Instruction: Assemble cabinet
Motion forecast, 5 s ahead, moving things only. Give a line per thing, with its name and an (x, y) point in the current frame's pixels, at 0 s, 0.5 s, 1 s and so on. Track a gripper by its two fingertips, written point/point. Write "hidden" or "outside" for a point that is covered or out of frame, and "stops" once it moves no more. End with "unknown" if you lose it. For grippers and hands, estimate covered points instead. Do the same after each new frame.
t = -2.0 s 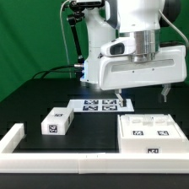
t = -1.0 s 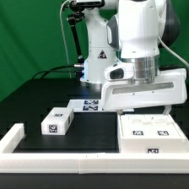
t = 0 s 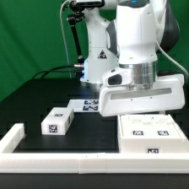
white cabinet body: (151, 136) (150, 135) (149, 131) (148, 125) (148, 121) (148, 121) (149, 120) (151, 119) (152, 119) stops
white cabinet door: (136, 126) (135, 124) (135, 121) (135, 115) (135, 113) (135, 114) (136, 116) (137, 116) stops
white cabinet door: (161, 126) (160, 124) (160, 121) (159, 115) (160, 113) (161, 113) (162, 115) (164, 115) stops
gripper: (128, 132)/(156, 129) (140, 132)/(144, 131) (140, 128)/(140, 128) (140, 106)/(140, 106) (140, 96)/(140, 96) (139, 89)/(139, 89) (141, 88)/(141, 88) (141, 81)/(141, 81) (144, 81)/(144, 81) (142, 83)/(142, 83) (144, 80)/(144, 80)

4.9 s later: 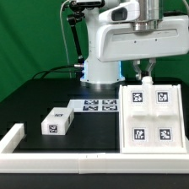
white cabinet body: (152, 120) (152, 119) (150, 126) (149, 132) stops
white cabinet door: (138, 116) (138, 116) (135, 114) (132, 113) (132, 113) (132, 113) (132, 113) (132, 114) (132, 114) (132, 114) (133, 118)
white cabinet door: (165, 116) (165, 115) (159, 114) (154, 113) (154, 113) (154, 113) (154, 113) (154, 113) (154, 113) (154, 113) (155, 116)
gripper: (143, 80)/(143, 80) (143, 80)/(144, 80) (145, 81)/(146, 81) (144, 79)/(145, 79) (131, 84)/(152, 82) (123, 88)/(154, 86) (122, 92)/(153, 90) (126, 107)/(155, 105) (128, 120)/(157, 117) (126, 120)/(155, 117) (124, 124)/(155, 121)

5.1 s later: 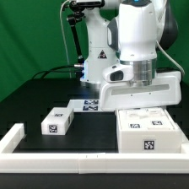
white cabinet body: (149, 132) (148, 133) (148, 133) (147, 135) (146, 134) (145, 128) (146, 121) (145, 117) (147, 122) stops
white cabinet door: (133, 119) (133, 120) (133, 121) (133, 123) (131, 123) (131, 118) (134, 115) (134, 114) (134, 125) (134, 128) (134, 128)
white cabinet door: (155, 117) (156, 118) (156, 119) (155, 120) (154, 120) (154, 116) (158, 113) (158, 112) (162, 125) (163, 128) (163, 128)
gripper: (124, 126)/(155, 122) (124, 127)/(155, 124) (123, 127)/(153, 123) (127, 129)/(143, 127) (127, 128)/(135, 127) (125, 118)/(133, 117) (128, 94)/(136, 93) (129, 93)/(138, 92) (133, 82)/(141, 81) (135, 81)/(141, 81) (114, 86)/(143, 84)

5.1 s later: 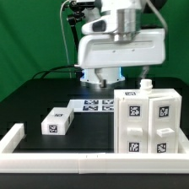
white cabinet top block: (58, 121) (58, 121) (58, 121) (58, 121) (58, 121) (58, 121) (60, 121) (71, 107) (99, 82) (110, 72) (119, 68)
gripper: (106, 88)/(135, 85) (58, 94)/(89, 92) (58, 94)/(88, 93) (45, 104)/(76, 103) (42, 110)/(72, 108) (39, 121)/(70, 120) (48, 122)/(72, 121) (53, 115)/(75, 114) (85, 82)/(109, 81) (97, 72)/(123, 71) (104, 68)/(131, 67)

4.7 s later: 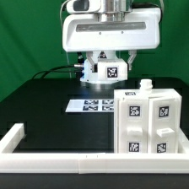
white cabinet body: (147, 123) (147, 123) (147, 123) (147, 123) (147, 123) (147, 123) (146, 123) (146, 123) (147, 122) (149, 121) (152, 121)
white cabinet door: (134, 128) (134, 128) (134, 128) (134, 128) (134, 128) (134, 127) (134, 127) (134, 126) (134, 126) (137, 125) (139, 125)
white cabinet door: (163, 128) (163, 128) (163, 128) (163, 128) (163, 128) (163, 128) (163, 127) (163, 127) (163, 127) (166, 127) (168, 126)
white cabinet top block: (112, 70) (124, 67) (136, 68) (149, 75) (150, 75) (149, 77) (149, 79) (149, 79) (148, 79) (147, 79) (151, 78)
gripper: (97, 72)/(123, 71) (110, 66)/(139, 65) (112, 70)/(140, 69) (129, 78)/(158, 76) (132, 77)/(161, 76) (130, 78)/(159, 77) (130, 82)/(158, 81) (130, 82)/(158, 81) (130, 82)/(159, 81) (136, 81)/(164, 81) (144, 80)/(166, 82)

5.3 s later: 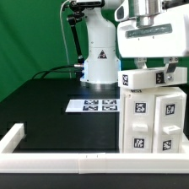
white cabinet body: (152, 121) (152, 119) (152, 118) (147, 120) stops
white cabinet door: (139, 125) (140, 122) (140, 121) (134, 123) stops
white cabinet door: (168, 126) (168, 124) (168, 124) (164, 125) stops
white cabinet top block: (152, 78) (155, 76) (154, 77) (146, 78) stops
gripper: (146, 80)/(165, 82) (156, 79)/(160, 82) (160, 78)/(156, 83) (161, 70)/(157, 74) (162, 63)/(161, 64) (149, 65)/(175, 62) (144, 66)/(180, 60) (134, 68)/(176, 61) (134, 67)/(172, 61) (140, 67)/(164, 62) (141, 70)/(151, 67)

